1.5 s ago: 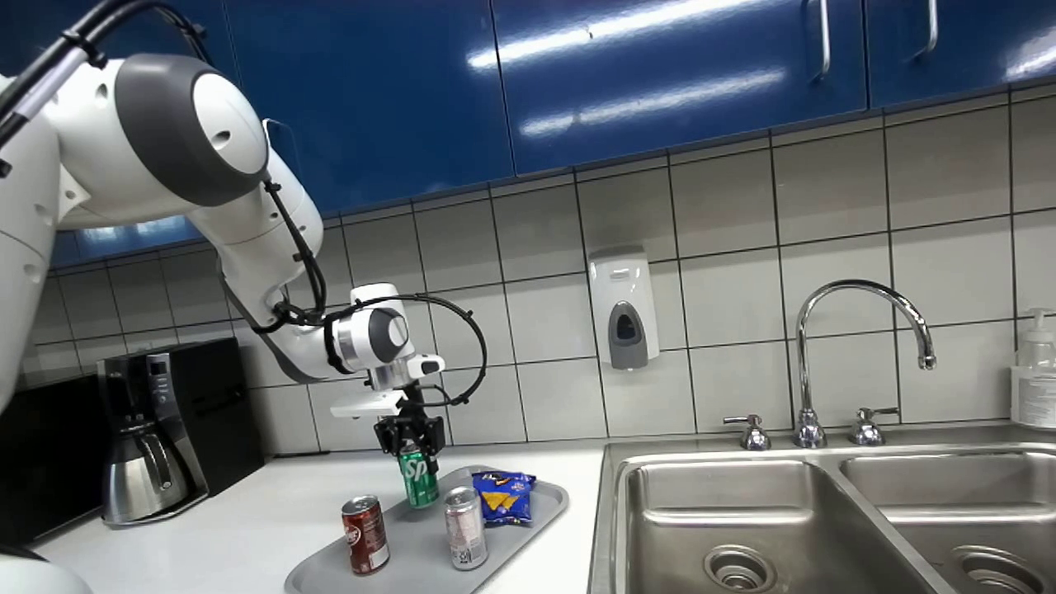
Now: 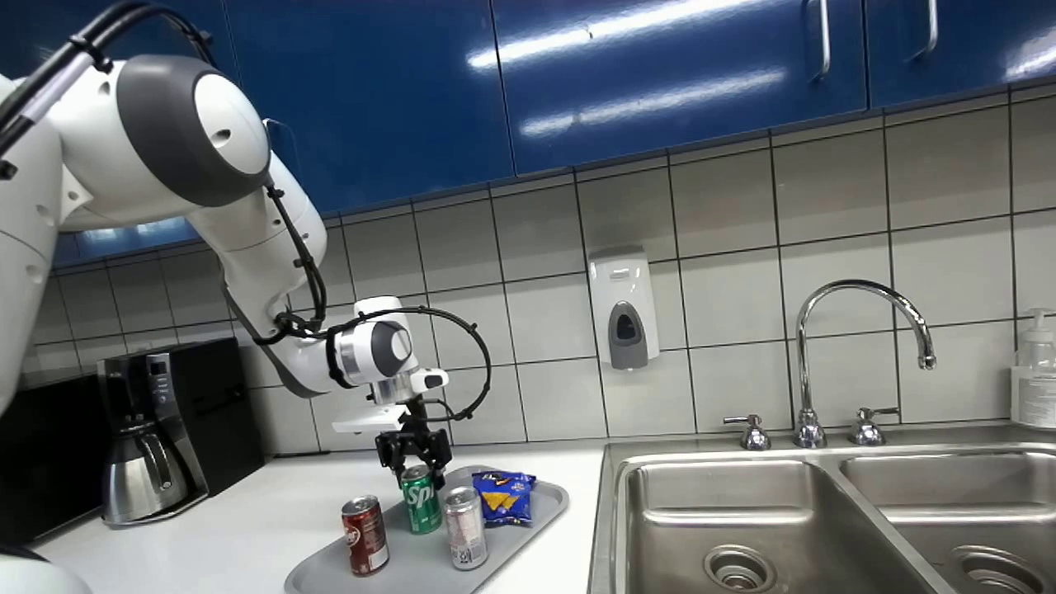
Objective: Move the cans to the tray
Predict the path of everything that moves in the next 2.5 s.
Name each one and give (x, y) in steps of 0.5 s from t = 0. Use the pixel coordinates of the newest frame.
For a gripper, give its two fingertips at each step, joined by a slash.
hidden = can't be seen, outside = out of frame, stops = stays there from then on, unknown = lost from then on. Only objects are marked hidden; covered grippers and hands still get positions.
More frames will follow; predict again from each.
gripper: (440, 487)/(406, 488) (441, 460)/(402, 462) (437, 436)/(397, 438) (422, 432)/(381, 436) (378, 448)/(337, 451) (366, 450)/(326, 453)

